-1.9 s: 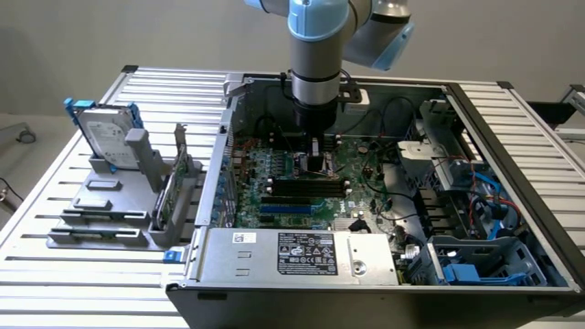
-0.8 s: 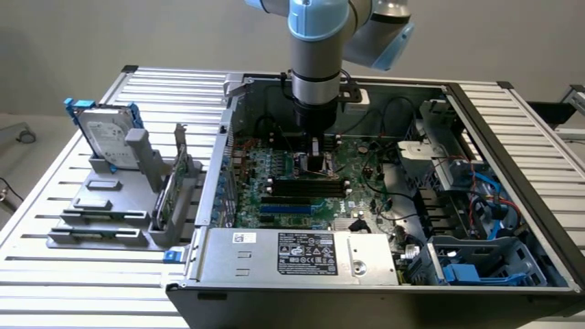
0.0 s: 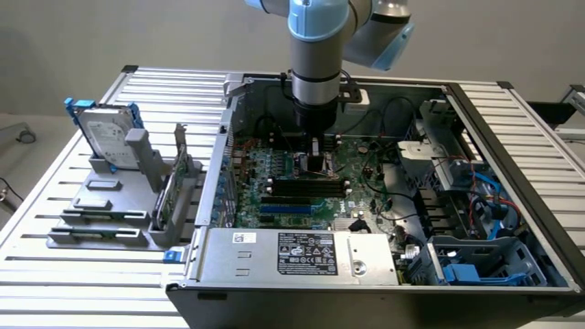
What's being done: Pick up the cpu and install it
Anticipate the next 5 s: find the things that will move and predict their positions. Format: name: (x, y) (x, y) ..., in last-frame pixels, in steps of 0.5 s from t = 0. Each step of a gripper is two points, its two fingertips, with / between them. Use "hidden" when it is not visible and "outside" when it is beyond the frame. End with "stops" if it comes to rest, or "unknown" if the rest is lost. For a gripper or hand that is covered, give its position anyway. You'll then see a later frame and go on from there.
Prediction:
gripper: (314, 173)/(313, 156) (314, 174)/(313, 155) (314, 174)/(313, 155) (314, 173)/(313, 154) (315, 171)/(313, 152) (315, 167)/(314, 150) (313, 161)/(313, 152) (309, 156)/(308, 155) (303, 154)/(303, 154) (298, 154)/(298, 154) (294, 153)/(294, 153)

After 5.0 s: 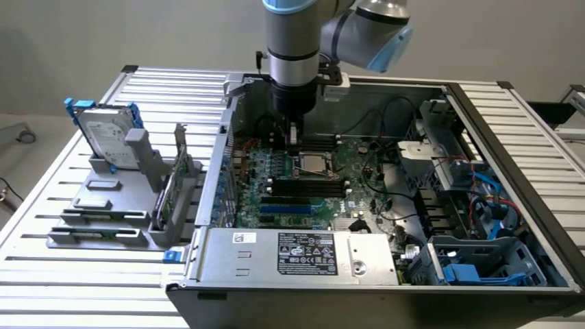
gripper: (294, 153)/(294, 153) (294, 153)/(294, 153) (294, 153)/(294, 153) (294, 153)/(294, 153) (296, 151)/(296, 151) (305, 145)/(305, 145) (316, 145)/(316, 145) (328, 145)/(328, 145) (339, 145)/(339, 145) (352, 143)/(352, 143) (363, 143)/(363, 142)

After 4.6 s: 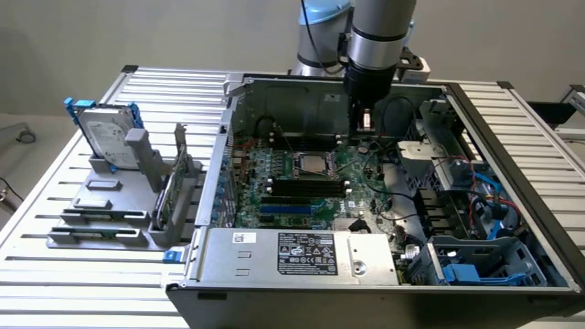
gripper: (354, 143)/(354, 143) (364, 143)/(364, 142) (368, 145)/(368, 144) (367, 148)/(367, 148) (366, 150)/(366, 150) (363, 150)/(363, 150) (359, 150)/(359, 150) (354, 150)/(354, 149) (350, 150)/(350, 149) (345, 149)/(345, 149) (340, 149)/(340, 149)

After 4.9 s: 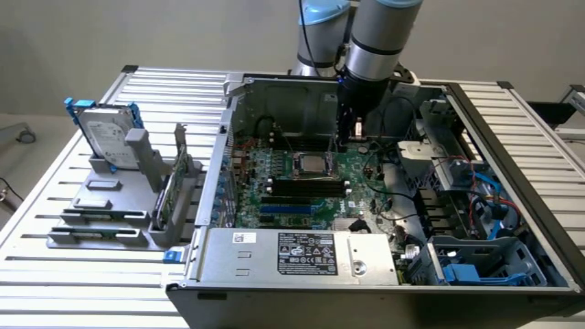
metal CPU socket load plate: (331, 153) (319, 159) (313, 164) stops
gripper: (341, 149)/(341, 149) (336, 149)/(336, 149) (333, 149)/(333, 149) (325, 149)/(325, 149) (314, 149)/(314, 149) (309, 149)/(309, 149) (305, 149)/(305, 149) (303, 152)/(303, 152) (302, 154)/(302, 154) stops

